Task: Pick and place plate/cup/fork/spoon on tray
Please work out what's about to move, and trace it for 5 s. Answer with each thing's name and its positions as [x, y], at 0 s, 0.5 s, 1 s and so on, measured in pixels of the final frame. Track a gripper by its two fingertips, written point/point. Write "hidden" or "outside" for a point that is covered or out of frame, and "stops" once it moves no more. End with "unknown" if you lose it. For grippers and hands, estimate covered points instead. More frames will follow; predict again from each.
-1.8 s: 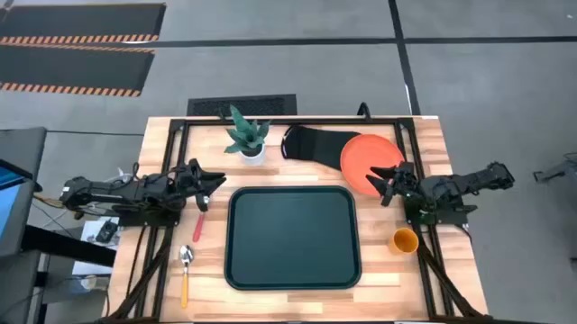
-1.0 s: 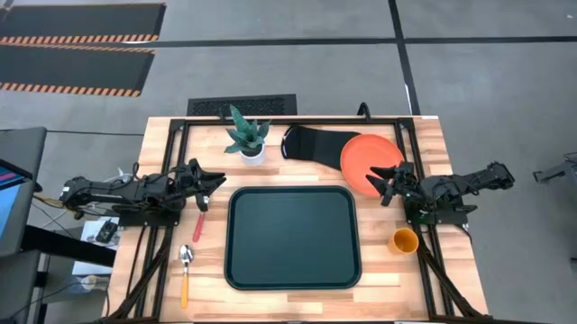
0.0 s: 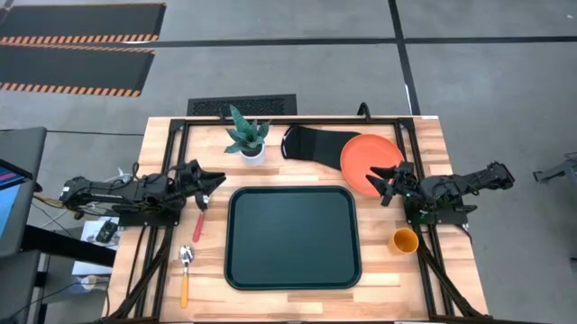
fork with pink handle: [201, 216] [201, 216] [201, 216] [201, 216] [201, 216] [209, 213] [223, 209] [238, 205] [261, 206] [269, 202] [267, 198]
robot's left gripper: [225, 175]/[226, 178] [214, 169]/[212, 171] [200, 193]/[204, 194] [197, 199]/[209, 204] [197, 210]/[209, 214] [206, 214]/[207, 215] [216, 211]/[217, 212] [245, 196]/[246, 196] [268, 193]/[267, 194] stops
robot's right gripper: [366, 174]/[370, 167] [366, 174]/[371, 166] [366, 172]/[372, 163] [366, 173]/[372, 163] [366, 173]/[372, 163] [366, 173]/[372, 163] [366, 172]/[372, 163] [371, 162]/[373, 160] [355, 153]/[357, 148] [303, 158]/[297, 149] [276, 172]/[266, 162]

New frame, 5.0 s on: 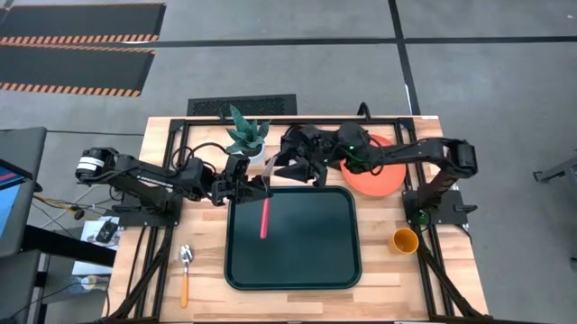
fork with pink handle: [267, 198] [270, 204] [274, 210] [284, 210] [291, 211] [289, 213] [289, 210] [286, 204] [285, 203] [284, 202] [276, 221]
robot's left gripper: [270, 194]/[268, 195] [274, 198]/[273, 198] [280, 203]/[277, 203] [286, 203]/[285, 203] [287, 188]/[287, 188] [287, 187]/[287, 187] [287, 183]/[288, 183] [288, 185]/[288, 185] [288, 182]/[288, 182] [288, 181]/[288, 181] [280, 212]/[280, 212]
robot's right gripper: [276, 172]/[266, 162] [272, 170]/[270, 168] [271, 173]/[270, 173] [283, 177]/[283, 177] [282, 183]/[282, 183] [281, 186]/[281, 186] [280, 179]/[280, 179] [277, 170]/[277, 170] [278, 175]/[278, 175] [277, 173]/[278, 170] [309, 144]/[310, 137]

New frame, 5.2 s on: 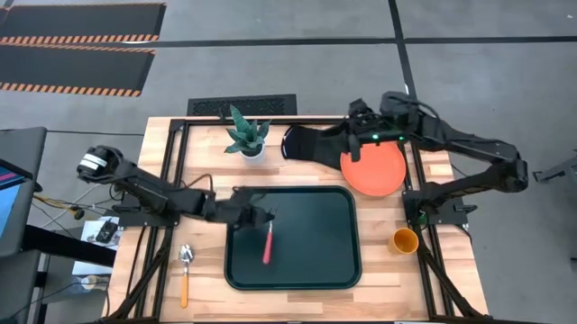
fork with pink handle: [270, 234] [264, 248] [262, 248] [262, 247] [267, 248] [273, 249] [273, 249] [272, 249] [271, 248] [273, 249] [270, 254]
robot's left gripper: [274, 218]/[274, 218] [266, 233]/[266, 233] [264, 232]/[265, 232] [264, 233]/[269, 232] [260, 234]/[266, 233] [247, 214]/[254, 215] [230, 208]/[237, 209] [230, 207]/[237, 209] [231, 203]/[238, 205] stops
robot's right gripper: [319, 141]/[320, 134] [325, 151]/[325, 142] [325, 151]/[325, 143] [326, 154]/[326, 146] [328, 158]/[328, 149] [307, 202]/[305, 191] [289, 234]/[281, 224] [278, 241]/[269, 229] [278, 232]/[275, 227] [284, 225]/[283, 225] [277, 231]/[277, 231]

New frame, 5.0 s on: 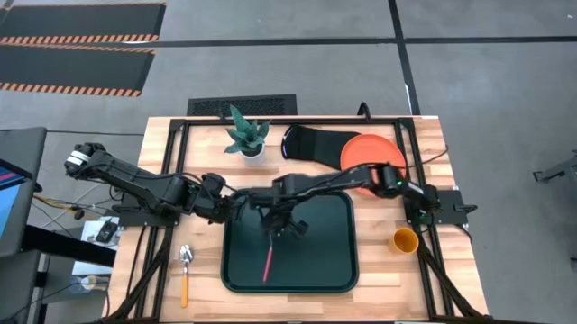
robot's left gripper: [226, 201]/[233, 204] [220, 201]/[227, 203] [220, 199]/[227, 202] [210, 196]/[217, 199] [211, 210]/[211, 210] [213, 220]/[213, 220] [218, 224]/[218, 224] [220, 225]/[220, 225] [225, 228]/[225, 228] stops
robot's right gripper: [277, 231]/[277, 231] [275, 234]/[274, 233] [266, 236]/[258, 226] [265, 230]/[260, 220] [265, 231]/[265, 231] [267, 243]/[267, 242] [265, 238]/[265, 237] stops

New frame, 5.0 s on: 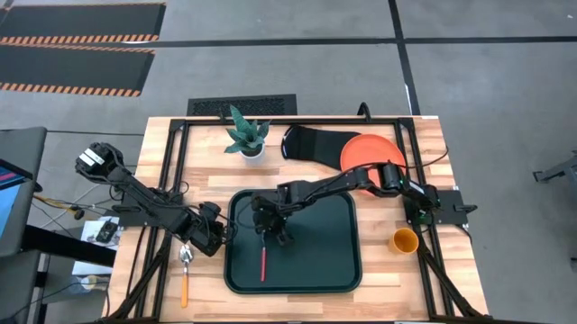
robot's left gripper: [225, 230]/[225, 230] [225, 230]/[225, 230] [225, 228]/[225, 228] [230, 225]/[230, 225] [244, 226]/[244, 226] [245, 234]/[245, 234] [247, 235]/[247, 235] [247, 234]/[247, 234] [250, 231]/[250, 231] [259, 234]/[261, 235] [253, 232]/[260, 236]
robot's right gripper: [265, 235]/[265, 235] [260, 232]/[260, 232] [257, 224]/[257, 223] [266, 228]/[266, 228] [269, 230]/[269, 230] [264, 231]/[264, 231] [256, 229]/[256, 228] [254, 225]/[254, 225] [268, 230]/[267, 228] [315, 201]/[314, 192] [357, 174]/[360, 164]

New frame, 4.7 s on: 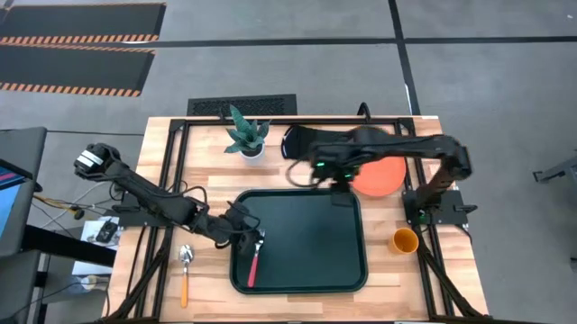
fork with pink handle: [256, 257] [256, 257] [255, 257] [255, 257] [261, 250] [273, 237] [285, 224] [288, 217] [289, 215] [294, 209] [289, 218]
robot's left gripper: [260, 233]/[264, 238] [255, 240]/[262, 244] [258, 240]/[265, 245] [255, 242]/[263, 247] [263, 245]/[263, 245] [294, 223]/[295, 223] [293, 223]/[293, 224] [295, 211]/[295, 211] [295, 211]/[295, 211] [295, 208]/[294, 209] [255, 192]/[256, 195]
robot's right gripper: [335, 192]/[335, 181] [367, 168]/[371, 159] [373, 167]/[377, 157] [373, 167]/[377, 157] [372, 164]/[376, 155] [330, 187]/[330, 178] [318, 199]/[315, 181] [311, 204]/[306, 182] [305, 193]/[303, 184] [304, 184]/[304, 184] [293, 193]/[293, 193]

